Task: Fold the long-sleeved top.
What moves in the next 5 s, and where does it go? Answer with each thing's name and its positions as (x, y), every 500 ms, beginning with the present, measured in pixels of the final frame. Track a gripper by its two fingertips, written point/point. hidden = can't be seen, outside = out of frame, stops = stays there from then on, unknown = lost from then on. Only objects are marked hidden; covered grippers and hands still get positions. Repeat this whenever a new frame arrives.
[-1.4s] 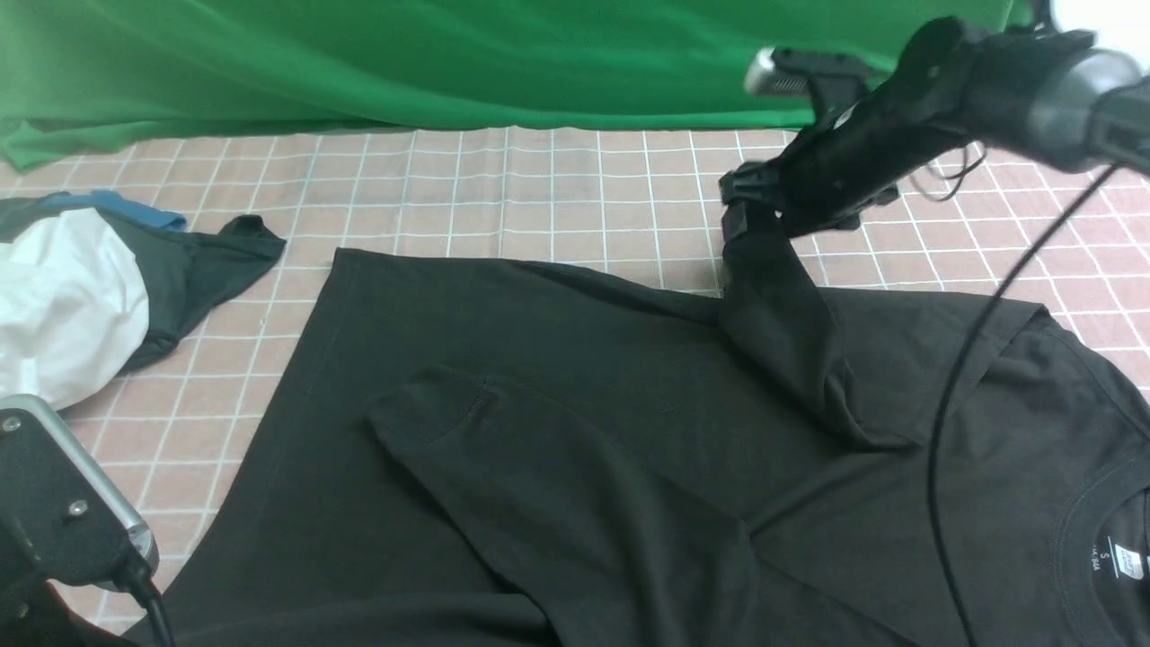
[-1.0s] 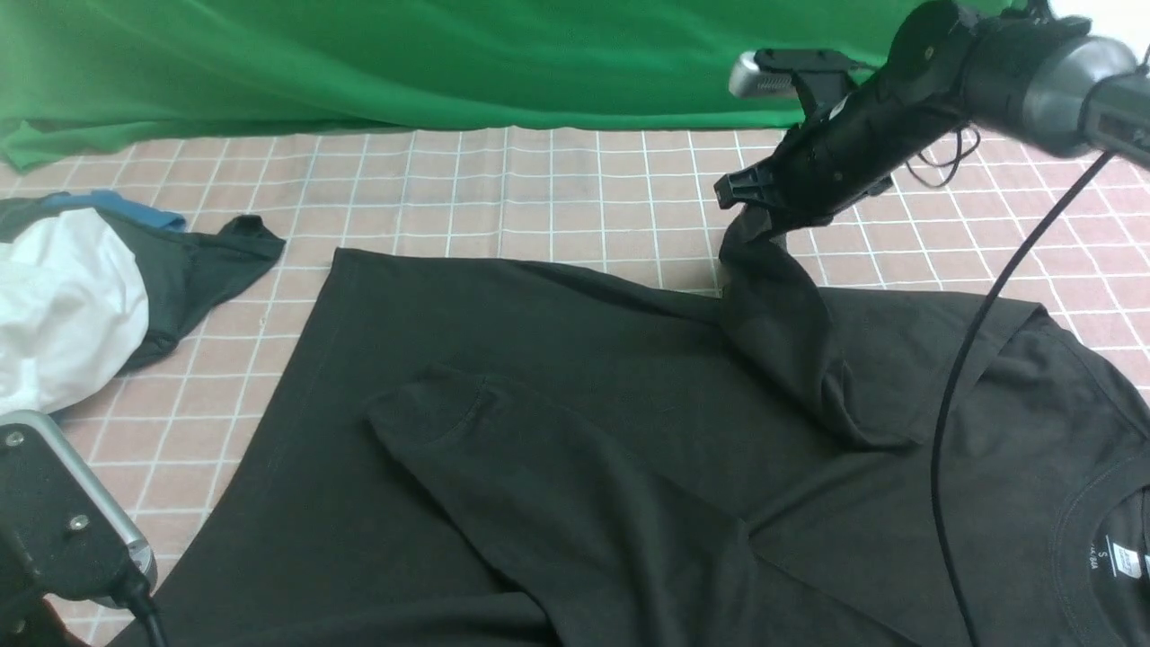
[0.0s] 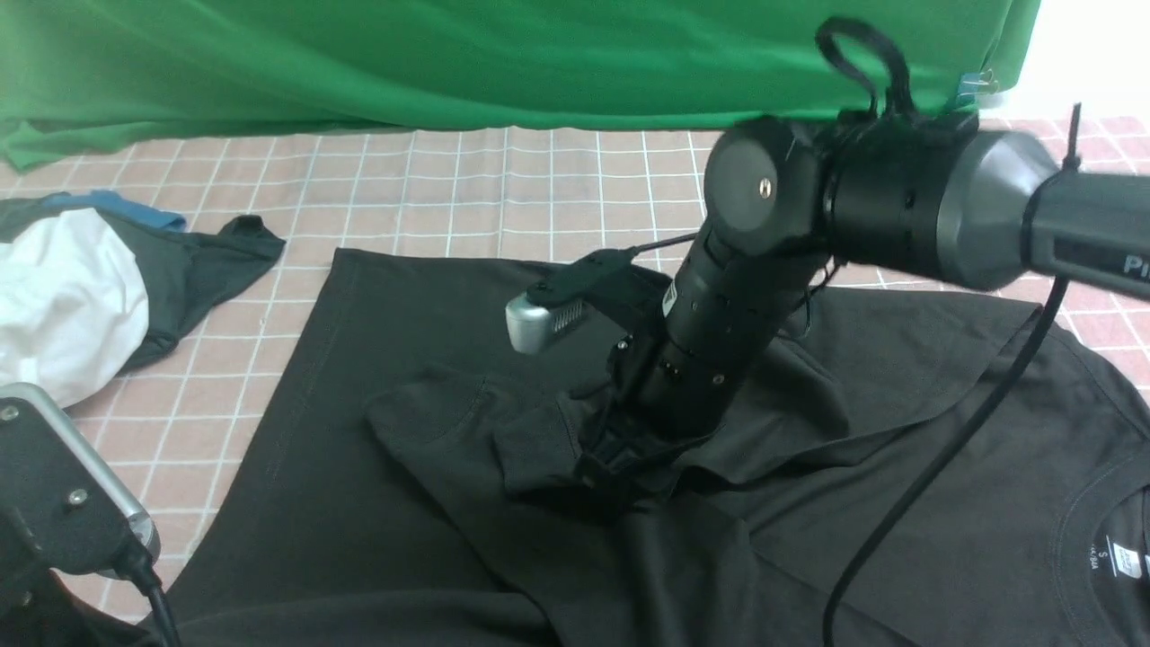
robot's right gripper: (598, 507)/(637, 474) (484, 477)/(527, 427) (507, 516)/(547, 470) (528, 491)/(538, 479) (446, 390)/(458, 381) (404, 399)/(415, 392) (367, 436)/(380, 427) (426, 485)/(474, 440) (803, 623)/(821, 588) outside outside

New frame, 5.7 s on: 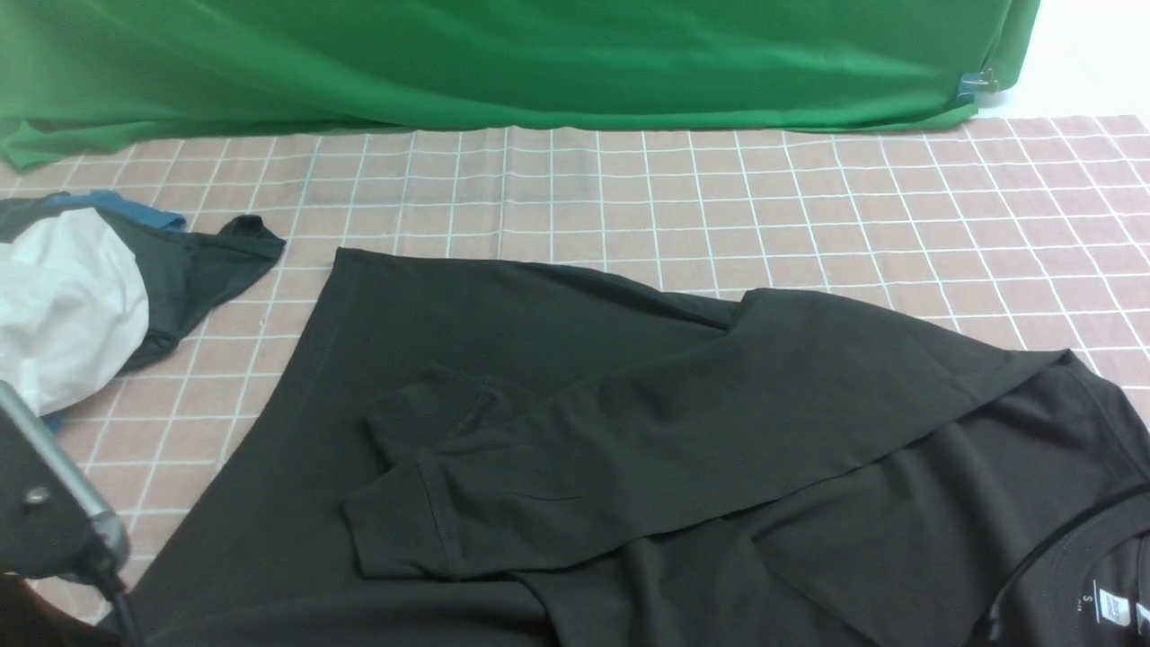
black long-sleeved top: (679, 498) (683, 478) (697, 440) (694, 406) (690, 403) (694, 412) (694, 409) stops
robot's left gripper: outside (156, 533)/(160, 538) (298, 333)/(301, 336) (329, 245)/(332, 248) (351, 228)/(355, 232) (348, 203)/(394, 242) (428, 186)/(431, 188) (486, 290)/(488, 291) (487, 322)/(489, 323) (463, 244)/(465, 245) (403, 84)/(405, 86)
robot's right gripper: outside outside (1098, 447)/(1105, 442) (1083, 372)/(1090, 367) (1097, 365)/outside (857, 379)/(861, 377) (795, 326)/(798, 325) (922, 230)/(929, 229) (1019, 341)/(1031, 340) (1018, 373)/(1035, 372) (1115, 385)/outside

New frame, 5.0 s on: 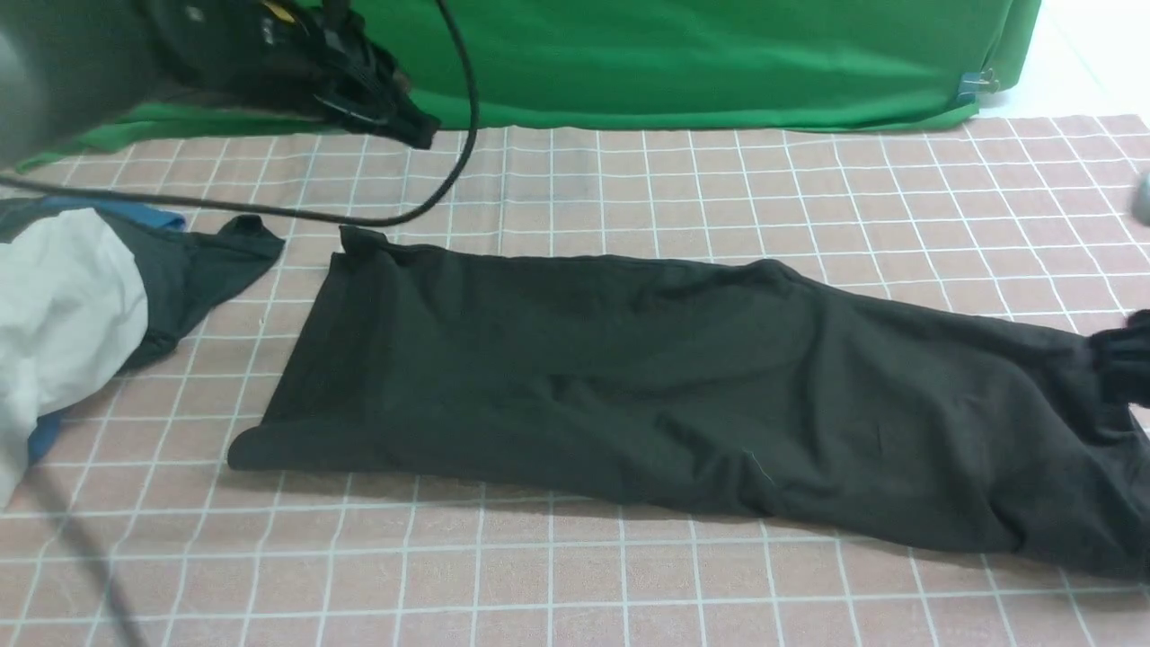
black long-sleeved top: (694, 401) (694, 401) (695, 401) (823, 414) (839, 393) (809, 368) (724, 368) (681, 373) (667, 389) (647, 399) (647, 399)
robot's left gripper: (403, 84)/(405, 86) (577, 342)/(579, 344) (554, 356)/(557, 359) (443, 342)/(445, 346) (404, 336)/(406, 340) (399, 342)/(401, 345) (308, 306)/(310, 308) (298, 195)/(301, 198) (294, 167)/(297, 170) (364, 227)/(368, 230) (441, 412)/(449, 418)
robot's right gripper: (1115, 385)/outside (1101, 454)/outside (1116, 478)/outside outside outside (1120, 38)/(1125, 50) (727, 62)/(735, 69) (544, 143)/(554, 148) (518, 196)/(551, 215) (750, 199)/(784, 201) (834, 305)/(917, 303)

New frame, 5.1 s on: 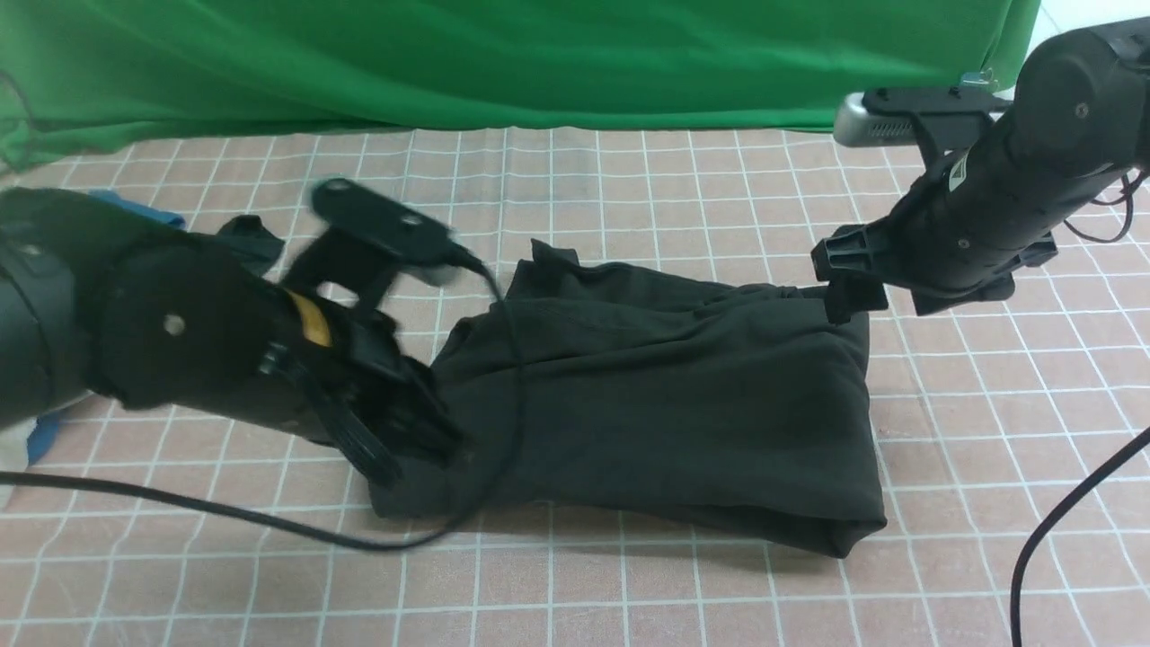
robot's left gripper: (420, 411)/(435, 420) (375, 398)/(449, 426) (408, 438)/(424, 447) (408, 289)/(416, 294) (401, 381)/(420, 395) (354, 238)/(422, 272) (134, 200)/(138, 202) (43, 399)/(47, 401) (80, 444)/(84, 446) stops
robot's right gripper: (837, 306)/(915, 303) (832, 278)/(901, 275) (836, 284)/(904, 279) (855, 286)/(924, 281) (839, 330)/(903, 336) (839, 338)/(847, 337) (813, 280)/(868, 275) (1016, 282)/(1021, 281) outside outside outside

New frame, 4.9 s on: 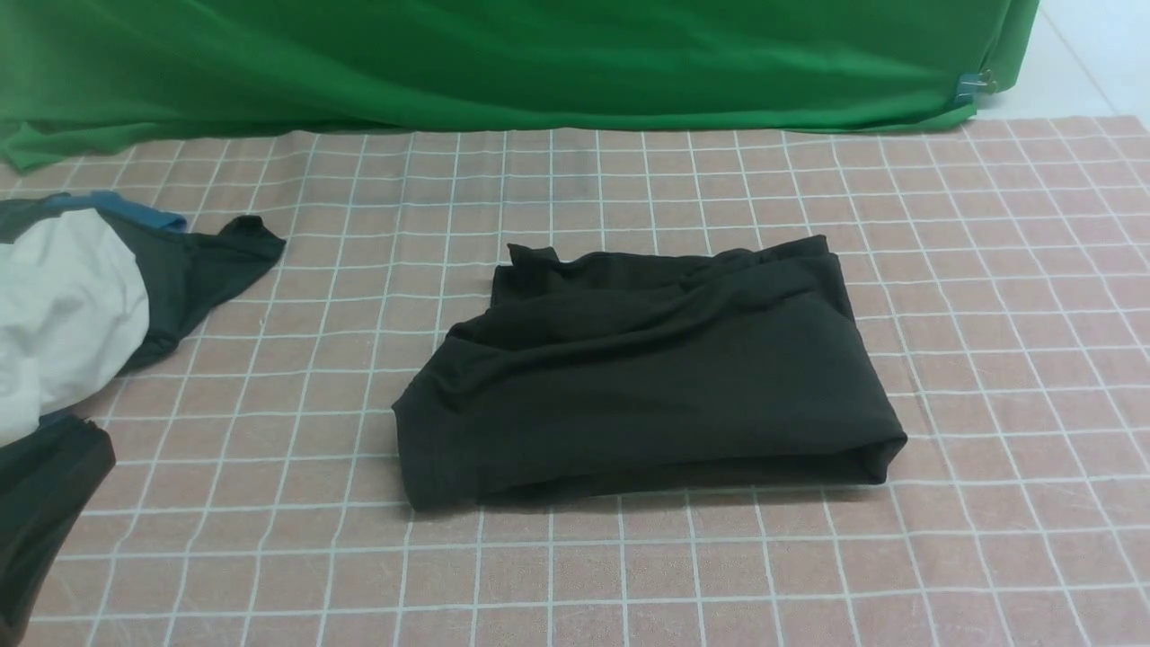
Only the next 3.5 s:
robot's left gripper: (82, 446)/(86, 449) (86, 453)/(90, 456) (86, 454)/(90, 456) (88, 456)/(93, 458) (10, 482)/(15, 482) (72, 549)/(76, 550) stops

